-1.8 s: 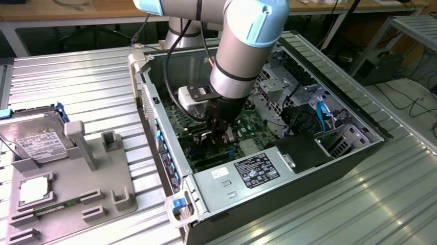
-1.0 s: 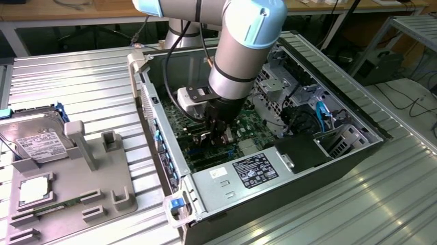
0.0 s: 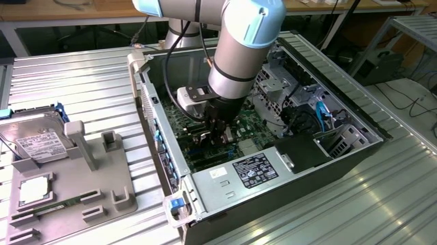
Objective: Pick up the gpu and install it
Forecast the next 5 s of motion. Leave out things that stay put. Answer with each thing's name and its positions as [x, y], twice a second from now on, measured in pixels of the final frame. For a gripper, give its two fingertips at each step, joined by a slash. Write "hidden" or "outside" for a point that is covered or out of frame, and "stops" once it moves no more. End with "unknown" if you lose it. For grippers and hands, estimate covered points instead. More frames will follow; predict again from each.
gripper: [206, 139]/[209, 145] [206, 136]/[210, 144] [207, 129]/[212, 138] [209, 122]/[213, 132] [209, 119]/[214, 128] [211, 122]/[212, 125] [212, 123]/[212, 124] [212, 123]/[212, 124] [212, 123]/[212, 124] [209, 124]/[209, 124] [201, 125]/[201, 126]

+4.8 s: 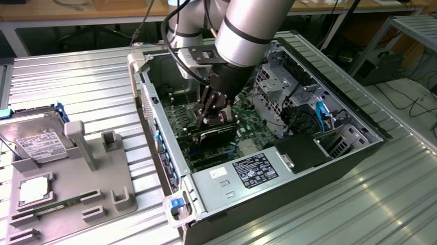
gripper: [203, 125]/[203, 125] [197, 126]/[197, 126] [191, 126]/[191, 127] [189, 127]/[189, 127] [186, 129]/[186, 129] [181, 131]/[181, 131] [176, 131]/[176, 132] stops

